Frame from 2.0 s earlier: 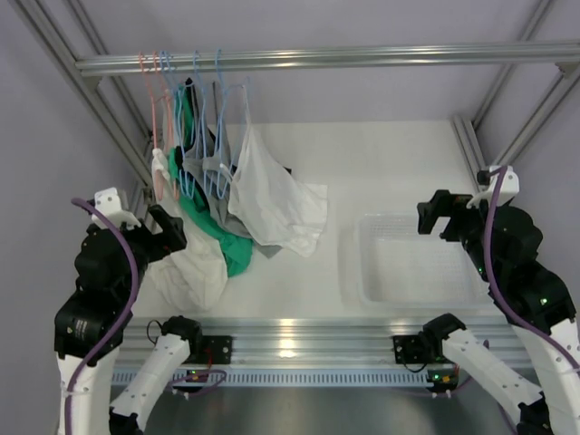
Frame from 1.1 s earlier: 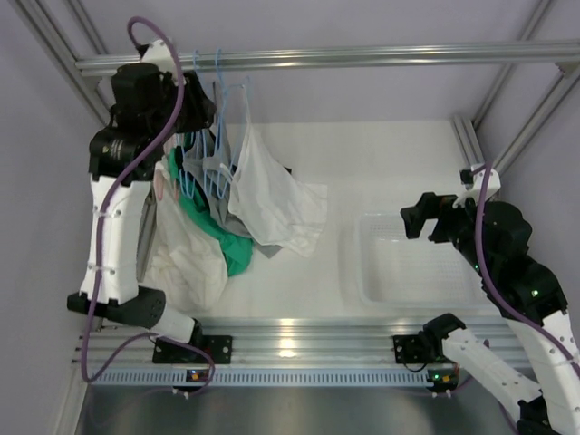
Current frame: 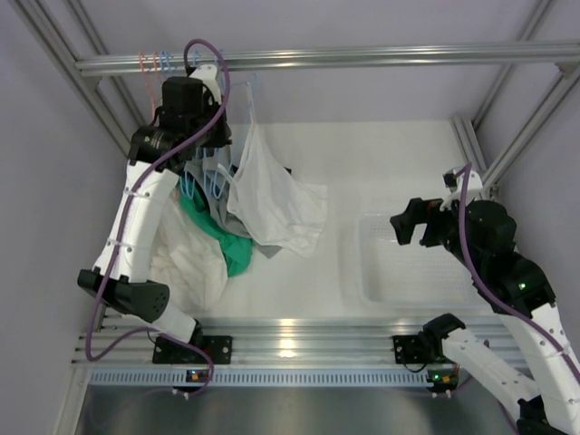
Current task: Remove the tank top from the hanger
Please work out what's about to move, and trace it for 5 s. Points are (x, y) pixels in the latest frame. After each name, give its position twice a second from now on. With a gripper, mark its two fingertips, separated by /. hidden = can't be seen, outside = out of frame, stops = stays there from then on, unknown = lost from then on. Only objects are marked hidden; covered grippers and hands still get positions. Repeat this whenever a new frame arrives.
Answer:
white tank top: (274, 199) (270, 190) (276, 210) (281, 222) (281, 226) (283, 224) (285, 226) (283, 230) (282, 235) (281, 251) (281, 257)
blue wire hanger: (231, 127) (227, 114) (240, 178) (252, 205) (254, 208) (256, 208) (256, 203) (266, 156) (280, 108) (286, 115) (243, 174)
robot's left gripper: (229, 132)/(229, 132) (226, 119)/(226, 119) (235, 191)/(236, 191) (245, 214)/(245, 214) (248, 217)/(248, 217) (248, 216)/(248, 216) (250, 219)/(250, 219) (253, 168)/(253, 168) (275, 142)/(275, 142) (282, 147)/(282, 147) (231, 198)/(231, 198)
robot's right gripper: (391, 217)/(427, 212) (389, 217)/(424, 212) (347, 199)/(371, 186) (298, 173)/(308, 164) (301, 166)/(304, 163) (312, 154)/(313, 153) (341, 135)/(342, 135) (306, 212)/(307, 211) (298, 254)/(298, 254) (300, 248)/(301, 248) (298, 271)/(305, 267)

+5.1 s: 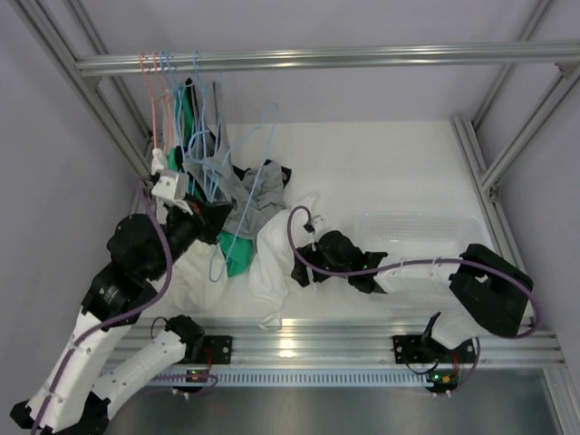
white tank top: (281, 257) (281, 257) (281, 257) (281, 257) (281, 257) (281, 257) (297, 259) (336, 240) (392, 251) (417, 266) (420, 266)
blue wire hanger: (236, 183) (243, 162) (237, 147) (232, 133) (228, 128) stops
robot's left gripper: (232, 203)/(232, 203) (240, 171)/(240, 171) (234, 121)/(234, 121) (234, 136)/(237, 136) (206, 172)/(242, 172) (189, 195)/(225, 198) (164, 208)/(202, 209) (154, 227)/(190, 222) (149, 222)/(186, 218) (179, 195)/(215, 195) (176, 178)/(214, 176)
robot's right gripper: (292, 274)/(311, 264) (295, 265)/(321, 251) (299, 261)/(326, 248) (298, 260)/(323, 243) (278, 260)/(302, 241) (277, 264)/(301, 248) (307, 257)/(308, 257) (346, 199)/(347, 198) (417, 217)/(418, 217) (427, 241)/(434, 242) (409, 217)/(448, 223)

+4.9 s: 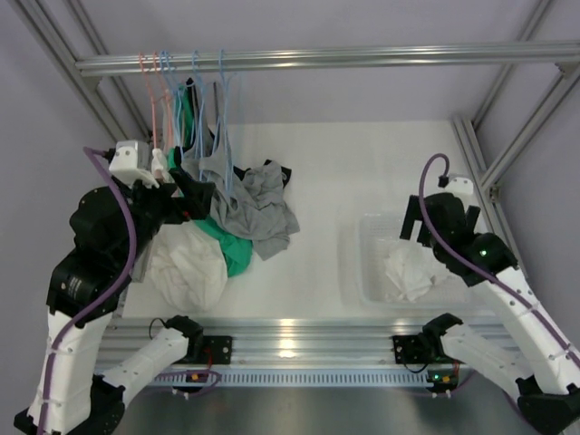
blue wire hanger: (228, 125) (236, 125) (228, 125) (235, 125) (231, 127) (227, 180) (224, 234) (232, 255) (241, 261) (249, 262) (251, 250)
grey tank top: (246, 201) (246, 201) (246, 201) (246, 201) (247, 199) (249, 212) (251, 225) (255, 235) (259, 241) (264, 246) (273, 250)
blue wire hanger: (208, 127) (208, 127) (208, 127) (209, 126) (207, 122) (219, 123) (231, 123) stops
robot's left gripper: (175, 184)/(213, 183) (199, 131)/(215, 130) (193, 129)/(212, 128) (206, 132)/(207, 132) (204, 128)/(204, 128) (200, 165)/(200, 165) (211, 239)/(212, 239) (232, 275)/(233, 275) (238, 281)/(238, 281) (238, 276)/(238, 276) (236, 271)/(236, 271)
robot's right gripper: (410, 224)/(449, 231) (381, 211)/(413, 206) (374, 215)/(401, 207) (373, 218)/(397, 209) (369, 218)/(391, 209) (355, 218)/(374, 206) (317, 230)/(329, 214) (289, 246)/(302, 232) (287, 238)/(299, 228) (301, 225)/(301, 225) (342, 192)/(342, 191)

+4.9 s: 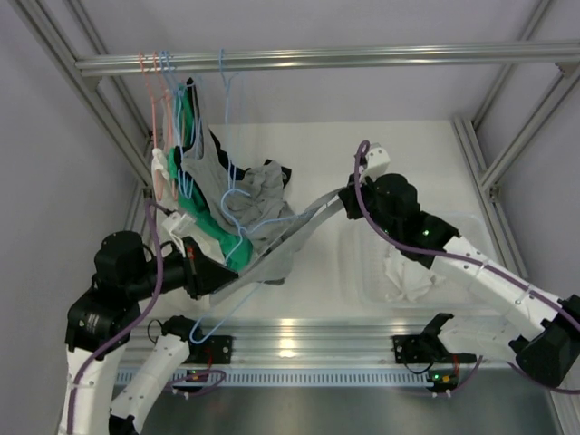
blue wire hanger: (249, 259) (259, 214) (245, 99) (254, 101) (241, 167) (247, 143) (248, 125) (245, 122) (244, 123) (244, 123) (239, 123)
grey tank top: (274, 248) (270, 256) (265, 250) (276, 265) (279, 270) stops
robot's left gripper: (237, 273)/(237, 273) (234, 242)/(234, 242) (232, 137)/(232, 137) (236, 142)/(237, 142) (227, 190)/(227, 190) (252, 139)/(252, 139) (245, 120)/(245, 120) (246, 132)/(246, 132) (227, 143)/(261, 142) (192, 172)/(230, 170) (167, 206)/(204, 205)
robot's right gripper: (340, 192)/(340, 192) (330, 202)/(330, 202) (311, 254)/(311, 254) (316, 253)/(316, 253) (303, 272)/(325, 261) (303, 267)/(330, 255) (305, 262)/(332, 251) (305, 261)/(332, 248) (298, 266)/(323, 251) (272, 265)/(295, 245) (275, 285)/(290, 273)

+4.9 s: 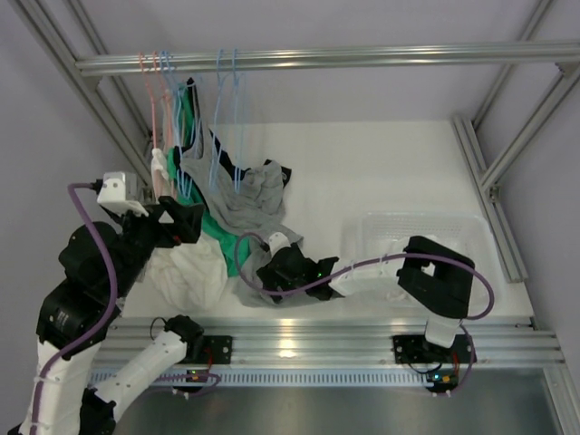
grey tank top: (277, 272) (285, 260) (322, 232) (396, 194) (424, 210) (398, 258) (400, 264) stops
blue wire hanger: (217, 121) (222, 123) (231, 123) (228, 122) (227, 122) (221, 122) (236, 123) (226, 123) stops
robot's left gripper: (164, 205)/(202, 204) (173, 211)/(211, 209) (161, 214)/(199, 210) (168, 227)/(205, 223) (177, 233)/(213, 230) (188, 232)/(222, 230) (172, 199)/(209, 195) (168, 139)/(204, 131) (169, 115)/(183, 113) (174, 122)/(185, 121) (180, 126)/(188, 125)
robot's right gripper: (271, 288)/(290, 272) (297, 266)/(300, 265) (330, 211)/(333, 210) (443, 133)/(447, 133) (439, 184)/(443, 184) (409, 233)/(412, 233) (390, 256)/(425, 261) (430, 201)/(470, 212) (413, 210)/(454, 212) (408, 212)/(449, 213) (405, 213)/(446, 213)

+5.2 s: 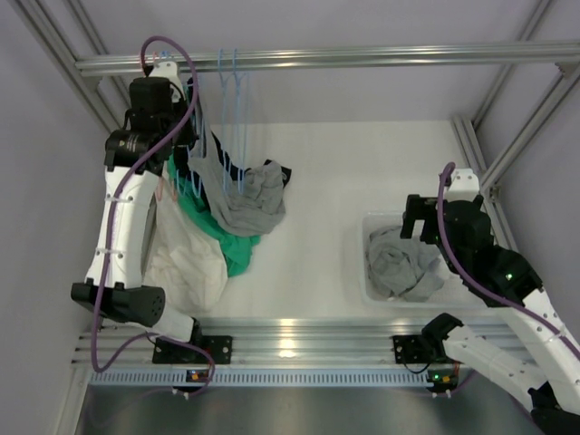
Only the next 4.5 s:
blue wire hanger: (226, 123) (229, 123) (235, 123) (238, 123) (239, 123) (233, 123) (236, 123) (233, 123) (231, 123) (237, 123)
grey tank top: (237, 190) (239, 188) (239, 190) (240, 201) (242, 213) (256, 232) (263, 237) (268, 236) (282, 230) (285, 232)
blue wire hanger: (194, 126) (196, 124) (195, 130) (205, 173) (217, 217) (245, 263) (250, 273) (252, 270) (259, 240) (246, 183)
robot's left gripper: (186, 129)/(191, 128) (194, 125)/(194, 125) (193, 131)/(194, 131) (197, 140)/(197, 140) (214, 226)/(214, 226) (243, 271)/(243, 271) (248, 281)/(248, 281) (248, 282)/(248, 283) (245, 260)/(245, 260) (228, 217)/(228, 217)
robot's right gripper: (405, 213)/(445, 213) (403, 214)/(443, 213) (397, 214)/(437, 212) (387, 213)/(424, 210) (337, 229)/(359, 213) (297, 253)/(316, 237) (291, 244)/(306, 234) (300, 234)/(301, 233) (364, 168)/(365, 168) (350, 170)/(350, 169)

